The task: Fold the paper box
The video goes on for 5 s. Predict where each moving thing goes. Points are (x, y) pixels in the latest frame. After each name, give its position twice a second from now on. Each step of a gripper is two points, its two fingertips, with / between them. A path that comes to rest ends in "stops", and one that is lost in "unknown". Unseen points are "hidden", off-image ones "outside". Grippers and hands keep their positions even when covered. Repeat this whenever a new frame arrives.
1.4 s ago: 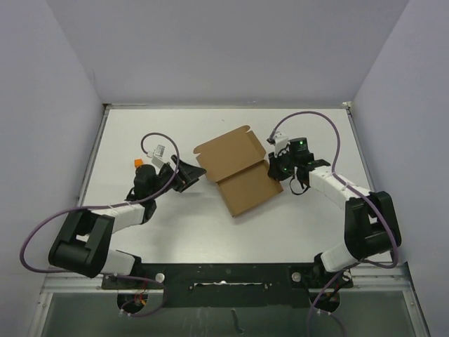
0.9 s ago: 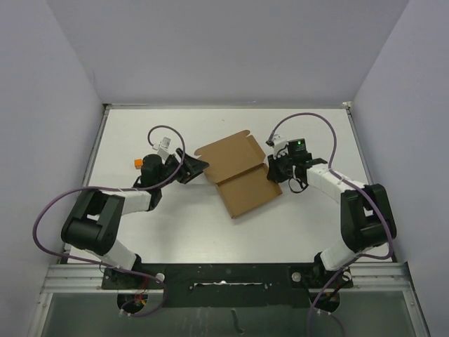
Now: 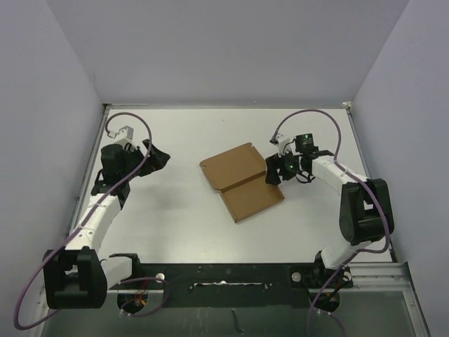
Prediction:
small orange cube: hidden hidden hidden (139, 164) (139, 164) (139, 164) (148, 166) (179, 168) (210, 186) (234, 201) hidden
robot's left gripper: (151, 162)/(168, 156) (138, 163)/(158, 159) (132, 168)/(152, 163) (125, 169)/(145, 162) (125, 163)/(141, 158) (133, 165)/(144, 163) (139, 166)/(145, 165) (176, 169)/(182, 169) (218, 194)/(223, 195) (234, 198)/(239, 200) (240, 197)/(245, 199)

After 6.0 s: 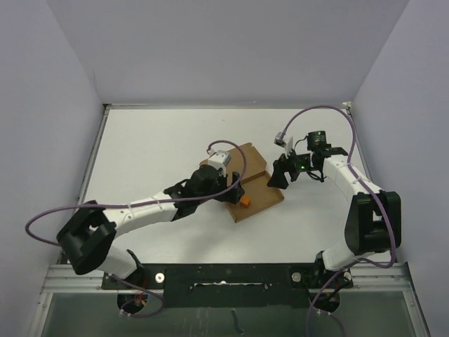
brown cardboard box: (242, 182) (242, 182) (242, 182) (242, 182) (242, 182) (242, 182) (241, 181) (240, 192) (239, 195) (239, 193) (240, 190)
small orange cube: (245, 201) (245, 201) (245, 201) (245, 201) (245, 201) (238, 203) (231, 205) (228, 214) (227, 217) (226, 215) (229, 212)
robot's left gripper: (224, 185)/(243, 191) (191, 183)/(206, 178) (190, 188)/(201, 178) (201, 189)/(210, 178) (208, 176)/(213, 169) (212, 168)/(213, 168) (214, 162)/(214, 162) (219, 171)/(219, 171) (216, 170)/(217, 170) stops
robot's right gripper: (268, 184)/(276, 171) (268, 183)/(276, 170) (269, 182)/(276, 170) (269, 182)/(276, 170) (268, 182)/(276, 170) (268, 182)/(276, 170) (285, 172)/(300, 161) (275, 173)/(283, 167) (268, 178)/(275, 173) (269, 177)/(272, 174) (270, 176)/(271, 175)

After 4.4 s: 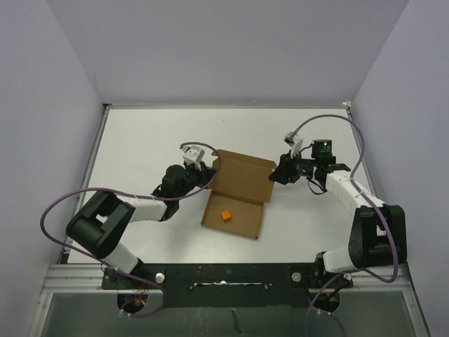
brown cardboard box: (239, 194) (240, 191) (242, 189) (243, 188) (243, 188) (243, 188) (245, 188) (244, 179) (245, 174) stops
small orange cube: (226, 216) (229, 212) (233, 211) (234, 211) (234, 211) (234, 211) (236, 212) (238, 203) (239, 196) (240, 192) (239, 196)
robot's left gripper: (215, 169)/(215, 169) (214, 167)/(215, 167) (211, 168)/(217, 170) (203, 165)/(212, 168) (208, 157)/(214, 159) (212, 159)/(216, 161) (216, 161)/(217, 161) (216, 156)/(216, 156) (216, 146)/(217, 147) (218, 151)/(219, 151) (218, 156)/(219, 156)
robot's right gripper: (269, 177)/(273, 174) (270, 177)/(271, 176) (273, 172)/(274, 172) (273, 172)/(274, 172) (273, 172)/(274, 172) (273, 172)/(274, 172) (274, 172)/(275, 171) (272, 164)/(273, 163) (271, 149)/(272, 148) (270, 153)/(272, 152) (270, 157)/(271, 157)

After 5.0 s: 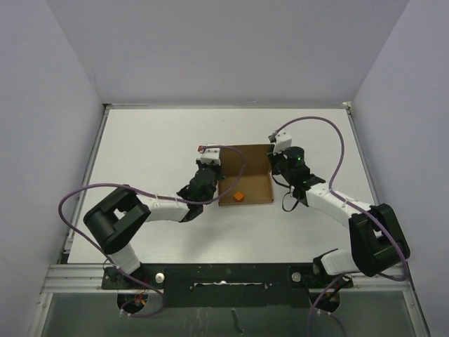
brown cardboard box: (245, 174) (243, 171) (241, 167) (239, 160) (237, 163) (236, 165) (237, 167) (238, 169) (240, 171) (245, 172) (248, 174)
small orange cube: (239, 197) (238, 192) (236, 186) (234, 178) (232, 180) (230, 181) (231, 175) hidden hidden hidden hidden
robot's left gripper: (218, 156)/(219, 156) (216, 159)/(217, 159) (213, 139)/(214, 139) (212, 144)/(212, 144) (212, 148)/(213, 148) (212, 150)/(213, 150) (212, 151)/(213, 152) (213, 158)/(214, 158) (221, 163)/(222, 164) stops
robot's right gripper: (270, 158)/(271, 157) (269, 160)/(270, 160) (264, 143)/(265, 142) (261, 144)/(263, 143) (261, 145)/(262, 145) (262, 152)/(264, 152) (262, 153)/(264, 153) (260, 161)/(263, 161) (249, 176)/(258, 170) (260, 185)/(270, 177) (264, 197)/(266, 180)

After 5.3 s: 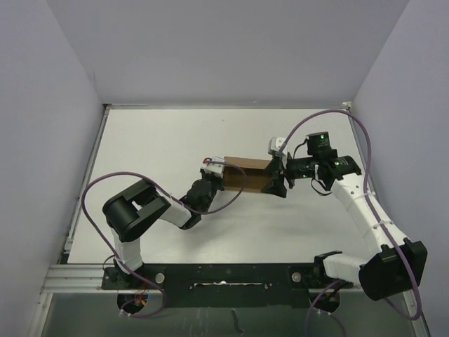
brown cardboard box: (248, 175) (249, 176) (250, 176) (250, 176) (250, 176) (250, 175) (250, 176) (250, 180) (250, 182) stops
robot's left gripper: (222, 165)/(223, 166) (223, 166)/(224, 166) (224, 166)/(224, 166) (224, 166)/(225, 167) (224, 167)/(224, 167) (220, 172)/(225, 174) (201, 178)/(214, 183) (201, 179)/(213, 179) (215, 180)/(225, 178) (218, 186)/(228, 185) (219, 190)/(227, 189)
robot's right gripper: (261, 190)/(263, 171) (252, 186)/(256, 170) (256, 184)/(258, 167) (256, 183)/(258, 169) (260, 171)/(261, 169) (261, 173)/(261, 172) (262, 178)/(262, 177) (261, 193)/(261, 192) (263, 206)/(262, 193) (268, 190)/(271, 175) (275, 188)/(276, 187)

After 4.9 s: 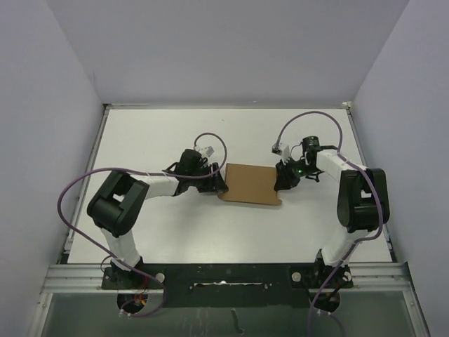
robot's left gripper: (219, 189)/(227, 188) (219, 189)/(227, 188) (214, 185)/(226, 185) (205, 187)/(219, 186) (215, 182)/(227, 180) (221, 186)/(227, 184) (220, 185)/(229, 184) (214, 178)/(224, 176) (215, 178)/(224, 176) (216, 185)/(226, 183) (222, 186)/(233, 183)
robot's right gripper: (275, 189)/(276, 187) (275, 183)/(281, 177) (275, 183)/(282, 182) (275, 186)/(280, 187) (274, 186)/(280, 186) (274, 185)/(280, 186) (274, 184)/(281, 185) (280, 177)/(289, 175) (256, 179)/(258, 177) (256, 185)/(257, 183) (257, 185)/(258, 183)

